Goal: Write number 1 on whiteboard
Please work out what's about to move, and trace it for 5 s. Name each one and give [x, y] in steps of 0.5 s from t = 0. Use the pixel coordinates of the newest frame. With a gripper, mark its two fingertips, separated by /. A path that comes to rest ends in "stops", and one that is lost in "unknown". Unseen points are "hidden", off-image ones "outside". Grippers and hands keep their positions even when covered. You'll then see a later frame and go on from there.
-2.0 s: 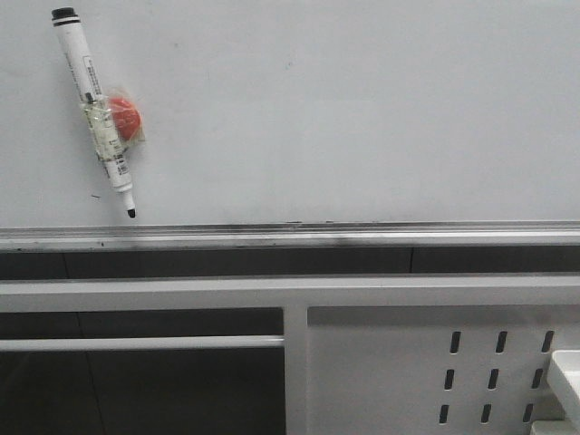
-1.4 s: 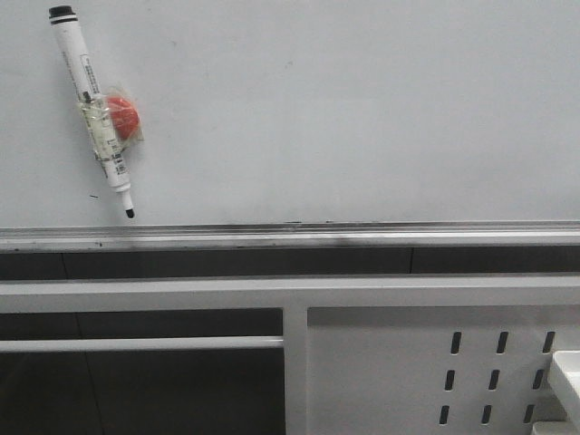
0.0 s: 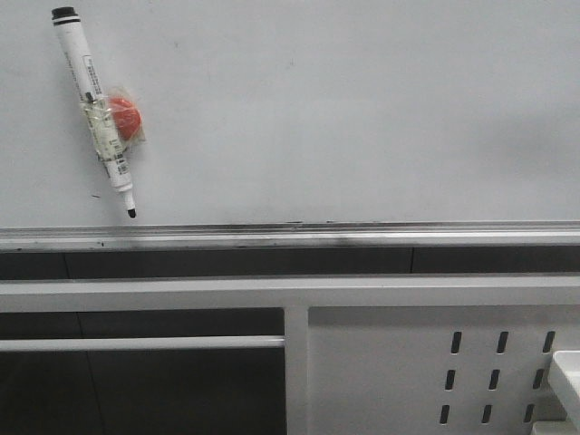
white marker with taped red magnet: [97, 111] [97, 111] [97, 111] [97, 111] [141, 145] [216, 202] [243, 195] [270, 169] [274, 161] [278, 142] [312, 119]
left gripper: outside outside [111, 225]/[80, 217] [149, 183]/[83, 166] [177, 215]/[139, 203] [234, 288]/[202, 264] [219, 264]/[199, 229] [248, 227]/[224, 189] [254, 220]/[231, 182] [258, 185]/[227, 138] [193, 122]/[156, 74]
right gripper: outside outside outside outside outside [511, 109]/[535, 104] [341, 156]/[368, 133] [282, 143]/[309, 131] [290, 138]/[308, 128] [295, 119]/[308, 111] [328, 100]/[341, 92]

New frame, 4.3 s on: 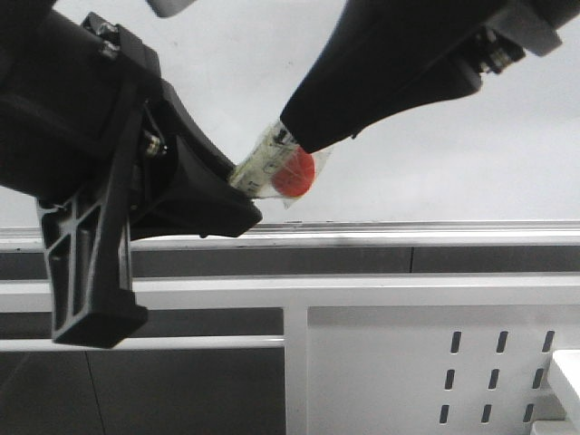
white marker with taped red magnet: [276, 157] [281, 118] [362, 120] [413, 48] [393, 14] [370, 25] [335, 96] [238, 121] [201, 105] [173, 88] [149, 84]
left gripper: [257, 216]/[235, 178] [259, 136]/[216, 73] [85, 99]/[58, 76] outside outside outside outside [21, 109]/[0, 68] [116, 158]/[84, 103] [171, 177]/[125, 127] [155, 175]/[103, 138]
right gripper: [295, 135]/[308, 125] [295, 94]/[308, 88] [383, 109]/[394, 98] [446, 45]/[455, 32] outside [373, 29]/[381, 16] [348, 87]/[356, 72] [260, 96]/[272, 86] [219, 73]/[232, 63] [190, 50]/[212, 39] [170, 42]/[233, 25]

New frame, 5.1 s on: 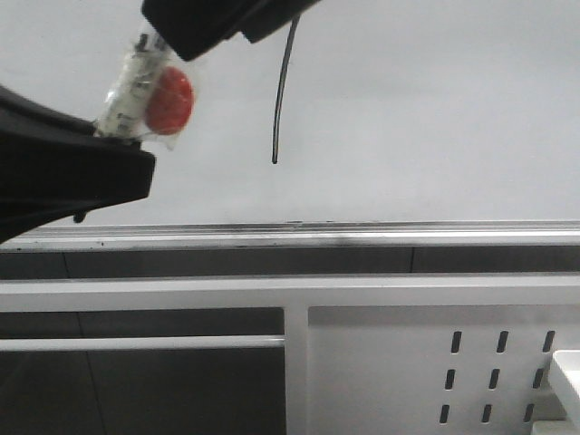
white marker with taped red magnet: [143, 83] [22, 98] [95, 121] [88, 85] stops
left gripper: [151, 175]/[98, 140] [62, 168]/[14, 165] [126, 180]/[82, 175] [138, 144]/[91, 140] [146, 143]/[65, 125] [110, 138]/[69, 130] [29, 148]/[1, 140] [50, 136]/[6, 128] [47, 79]/[4, 69] outside outside
right gripper: [165, 40]/[237, 22] [331, 9]/[362, 0] [346, 5]/[373, 0] [346, 2]/[373, 0] [346, 1]/[373, 0] outside outside outside outside outside outside

